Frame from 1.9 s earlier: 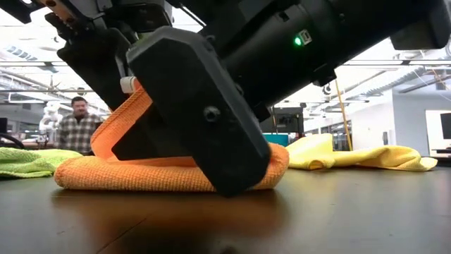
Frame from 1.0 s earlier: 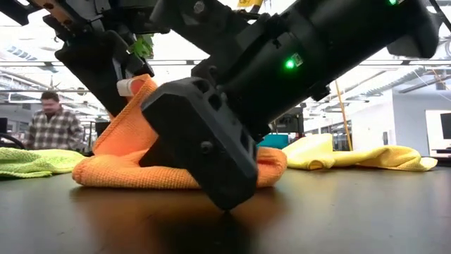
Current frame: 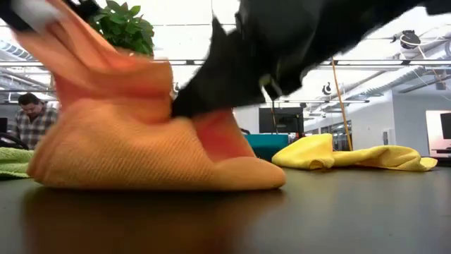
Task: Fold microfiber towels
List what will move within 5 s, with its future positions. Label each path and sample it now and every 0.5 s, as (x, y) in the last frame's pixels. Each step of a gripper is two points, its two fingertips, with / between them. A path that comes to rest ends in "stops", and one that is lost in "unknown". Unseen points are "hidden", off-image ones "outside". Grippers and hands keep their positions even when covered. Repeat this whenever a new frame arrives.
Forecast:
orange microfiber towel: (137, 131) (150, 139) (163, 148) (166, 150) (166, 150) (162, 137) (155, 116) (163, 78) (185, 52) (203, 52) (210, 67)
left gripper: (30, 30)/(39, 25) (48, 78)/(58, 74) (67, 127)/(77, 123) (71, 137)/(81, 133) (72, 136)/(82, 132) (59, 112)/(69, 108) (37, 74)/(46, 70) outside outside outside (158, 10)/(163, 8)
right gripper: (173, 116)/(173, 108) (162, 93)/(169, 94) (151, 70)/(166, 79) (119, 73)/(134, 80) (107, 106)/(115, 101) (117, 76)/(122, 71) (128, 6)/(134, 4) outside outside outside outside

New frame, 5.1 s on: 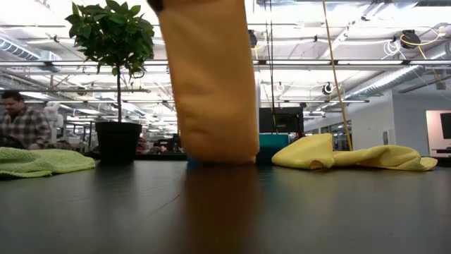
orange microfiber towel: (211, 71) (137, 97) (63, 123) (148, 145) (139, 152) (129, 159) (120, 167) stops
left gripper: (158, 10)/(163, 8) outside outside (138, 99)/(144, 97) (141, 94)/(145, 91) (145, 88)/(147, 85) (148, 82)/(149, 79) (157, 80)/(157, 77) (166, 79)/(166, 76) (186, 73)/(187, 69) (215, 78)/(217, 74)
right gripper: outside outside outside (251, 1)/(255, 1) (243, 25)/(246, 24) (235, 49)/(237, 47) (228, 73)/(228, 70) (236, 90)/(236, 86) (244, 106)/(244, 103) (253, 118)/(253, 115) (261, 119)/(261, 116)

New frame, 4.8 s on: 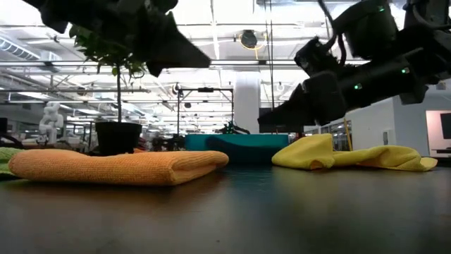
orange microfiber towel: (120, 167) (120, 167) (120, 167) (120, 167) (120, 167) (120, 167) (120, 167) (120, 168) (120, 168) (132, 143) (147, 115)
left gripper: (209, 65)/(210, 61) (224, 86)/(227, 81) (236, 62)/(238, 53) (225, 64)/(228, 55) (193, 66)/(196, 63) (153, 123)/(174, 118) (139, 165)/(166, 154) (141, 176)/(161, 159) (143, 187)/(155, 164) (163, 130)/(170, 115) (183, 65)/(189, 59)
right gripper: (259, 121)/(259, 119) (263, 116)/(263, 113) (261, 113)/(261, 110) (261, 114)/(261, 110) (261, 112)/(261, 108) (260, 108)/(260, 105) (260, 105)/(260, 102) (261, 102)/(261, 98) (262, 99)/(261, 95) (258, 98)/(249, 90) (249, 111)/(239, 97)

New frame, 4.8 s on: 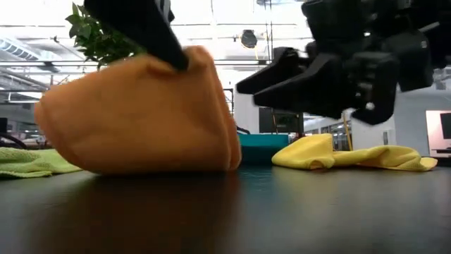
orange microfiber towel: (144, 116) (152, 112) (159, 107) (199, 99) (240, 92) (243, 103) (243, 109) (241, 111) (239, 112) (239, 114) (242, 115)
left gripper: (182, 69)/(187, 64) (185, 59)/(191, 53) (189, 48)/(195, 42) (205, 60)/(210, 55) (222, 71)/(225, 68) (222, 86)/(226, 84) (222, 94)/(226, 92) (221, 97)/(224, 95) (220, 100)/(223, 98) (220, 103)/(224, 101) (222, 105)/(225, 103)
right gripper: (254, 99)/(237, 87) (241, 129)/(241, 111) (228, 159)/(245, 135) (249, 116)/(258, 102) (270, 73)/(272, 69) (269, 88)/(271, 85) (267, 95)/(269, 92) (263, 96)/(266, 93) (260, 98)/(263, 95) (260, 99)/(262, 97) (261, 102)/(264, 99)

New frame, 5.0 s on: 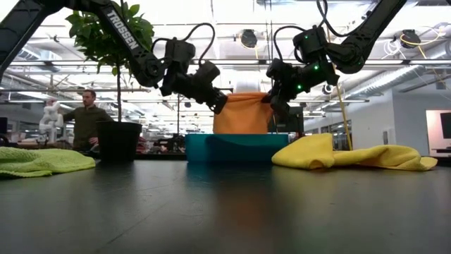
orange microfiber towel: (242, 115) (241, 119) (240, 123) (240, 126) (246, 126) (247, 128) (246, 128) (240, 129) (236, 129) (237, 131) (239, 137)
left gripper: (222, 105)/(225, 103) (220, 103)/(223, 102) (218, 102)/(221, 100) (216, 101)/(219, 99) (216, 103)/(218, 101) (214, 112)/(217, 110) (216, 130)/(219, 128) (209, 134)/(213, 132) (210, 117)/(213, 115) (218, 112)/(221, 110) (216, 138)/(220, 137)
right gripper: (261, 102)/(264, 99) (263, 113)/(266, 110) (264, 124)/(267, 121) (265, 132)/(268, 127) (266, 122)/(267, 112) (268, 112)/(266, 106) (266, 110)/(263, 105) (265, 110)/(263, 105) (264, 109)/(262, 105) (260, 116)/(259, 112) (262, 129)/(260, 126)

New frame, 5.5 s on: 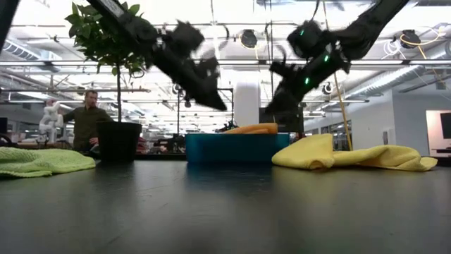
yellow microfiber towel: (349, 156) (349, 156) (349, 156) (349, 156) (349, 156) (349, 156) (349, 156) (349, 155) (339, 151) (313, 143) (288, 134)
left gripper: (223, 110)/(226, 109) outside (168, 59)/(170, 55) (171, 75)/(172, 71) (174, 88)/(175, 84) (178, 88)/(180, 83) (184, 77)/(185, 71) (190, 64)/(191, 58) (204, 60)/(205, 54) (230, 74)/(231, 68) (256, 87)/(257, 82)
right gripper: (266, 114)/(265, 110) (283, 59)/(282, 55) (330, 54)/(325, 48) (321, 68)/(319, 63) (318, 89)/(324, 77) (321, 119)/(333, 98) (327, 150)/(323, 135) (324, 166)/(315, 154) (305, 145)/(302, 135) (277, 106)/(275, 99) (250, 68)/(249, 63)

